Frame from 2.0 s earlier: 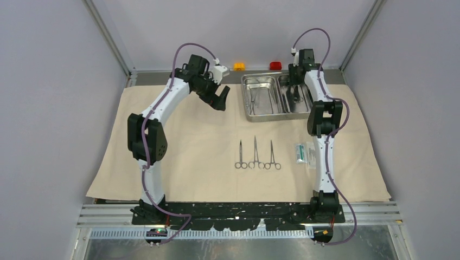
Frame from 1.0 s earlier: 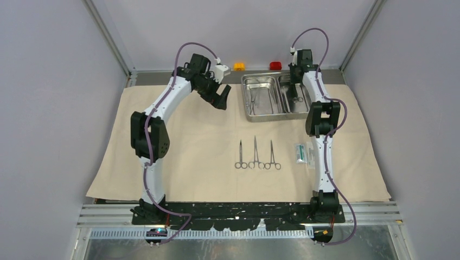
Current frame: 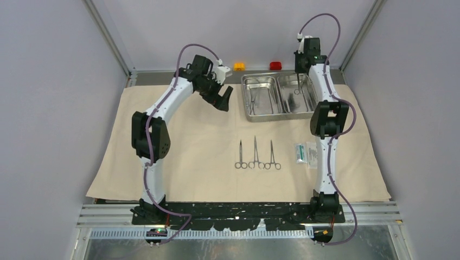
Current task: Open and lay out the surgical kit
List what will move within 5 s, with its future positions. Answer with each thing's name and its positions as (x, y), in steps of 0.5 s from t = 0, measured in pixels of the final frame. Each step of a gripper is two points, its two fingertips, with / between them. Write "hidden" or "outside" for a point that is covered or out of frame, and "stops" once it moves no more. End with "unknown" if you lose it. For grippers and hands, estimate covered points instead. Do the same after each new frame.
dark steel scissors: (298, 83) (294, 87) (274, 104) (241, 131) (227, 149) (224, 153) (226, 155) stops
robot's left gripper: (216, 100)/(229, 110) (220, 101)/(233, 110) (207, 90)/(224, 98) (188, 85)/(207, 90) (182, 82)/(202, 88) (181, 85)/(201, 90) (181, 86)/(201, 91) stops
robot's right gripper: (296, 70)/(297, 70) (298, 69)/(299, 69) (273, 87)/(274, 87) (239, 116)/(240, 116) (226, 134)/(227, 134) (225, 138)/(226, 138) (227, 139)/(228, 139) stops

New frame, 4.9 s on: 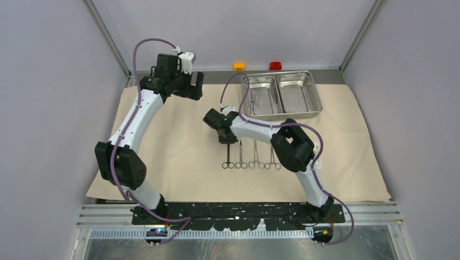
robot's left gripper: (182, 89)/(202, 94) (182, 88)/(202, 94) (181, 87)/(201, 93) (173, 76)/(194, 79) (176, 74)/(197, 77) (188, 84)/(206, 88) (194, 90)/(210, 94) (195, 90)/(211, 94) stops
robot's right gripper: (228, 142)/(230, 142) (227, 142)/(231, 141) (227, 132)/(232, 131) (240, 112)/(245, 111) (260, 96)/(265, 95) (262, 91)/(269, 89) (267, 85)/(271, 84) (267, 89)/(271, 88) (269, 89)/(271, 89) (270, 89)/(270, 89) (268, 84)/(268, 84)

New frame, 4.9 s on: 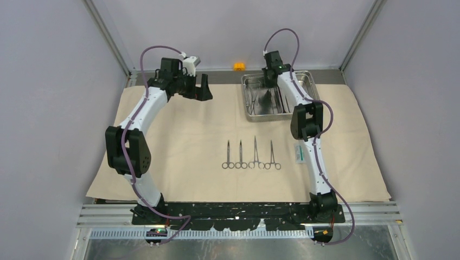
thin steel tweezers: (270, 96) (259, 87) (248, 87) (246, 87) (246, 87) (246, 88) (246, 88) (245, 90) (243, 95) (240, 99) (234, 108)
robot's left gripper: (197, 93)/(212, 96) (212, 89)/(225, 89) (240, 96)/(246, 94) (247, 90)/(249, 87) (246, 86)/(247, 84) (247, 84)/(247, 83) (247, 84)/(247, 83) (246, 85)/(246, 85) (245, 91)/(245, 90) (244, 96)/(244, 95) (236, 106)/(236, 106)
robot's right gripper: (269, 87)/(269, 87) (261, 67)/(261, 67) (244, 77)/(244, 77) (242, 73)/(242, 73) (242, 76)/(242, 76) (242, 76)/(242, 76) (242, 76)/(242, 76) (242, 77)/(242, 77) (241, 81)/(242, 82) (242, 79)/(244, 80) (248, 78)/(250, 78)

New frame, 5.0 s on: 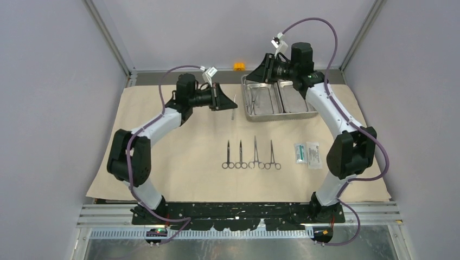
thin steel tweezers: (234, 107) (218, 148) (215, 151) (212, 155) stops
robot's left gripper: (237, 105)/(237, 105) (220, 148)/(220, 148) (212, 156)/(213, 156) (209, 158)/(210, 158) (210, 158)/(211, 158) (209, 158)/(212, 157) (207, 156)/(213, 155) (202, 131)/(216, 130) (202, 116)/(217, 119) (206, 119)/(219, 123) (207, 118)/(220, 122)
robot's right gripper: (247, 78)/(250, 78) (259, 92)/(263, 91) (281, 110)/(286, 108) (284, 112)/(289, 110) (284, 113)/(288, 111) (284, 112)/(289, 111) (283, 112)/(288, 110) (273, 99)/(282, 97) (259, 89)/(267, 88) (258, 89)/(264, 89) (257, 88)/(263, 88)

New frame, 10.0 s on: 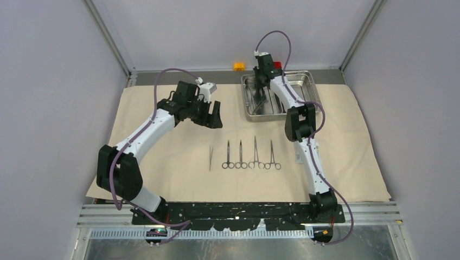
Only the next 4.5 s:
robot's left gripper: (209, 121)/(222, 125) (209, 121)/(222, 125) (209, 122)/(222, 126) (210, 120)/(222, 124) (210, 115)/(223, 119) (213, 113)/(226, 116) stops
robot's right gripper: (258, 85)/(260, 84) (258, 84)/(260, 84) (258, 84)/(260, 84) (260, 84)/(260, 84) (262, 71)/(262, 71) (262, 75)/(263, 75) (260, 82)/(265, 82) (261, 86)/(264, 85) stops

